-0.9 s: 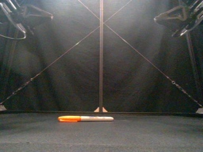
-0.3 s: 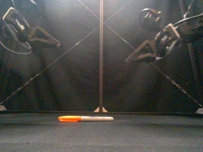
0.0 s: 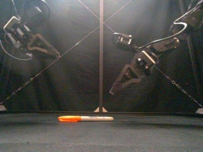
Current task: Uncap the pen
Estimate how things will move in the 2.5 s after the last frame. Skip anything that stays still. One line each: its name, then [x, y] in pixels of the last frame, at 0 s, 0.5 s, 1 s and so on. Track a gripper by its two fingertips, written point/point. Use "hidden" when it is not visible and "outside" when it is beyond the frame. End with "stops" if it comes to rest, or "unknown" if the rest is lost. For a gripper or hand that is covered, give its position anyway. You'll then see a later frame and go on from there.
marker pen with orange cap: [86, 119] [86, 119] [88, 118] [86, 103] [86, 96] [87, 94]
robot's left gripper: [56, 54]/[51, 47] [56, 55]/[50, 47] [64, 68]/[59, 61] [68, 81]/[65, 76] [69, 88]/[67, 85] [68, 84]/[66, 82]
robot's right gripper: [113, 88]/[111, 91] [108, 108]/[107, 108] [105, 98]/[105, 98] [104, 88]/[104, 89] [103, 88]/[103, 89] [113, 82]/[112, 84]

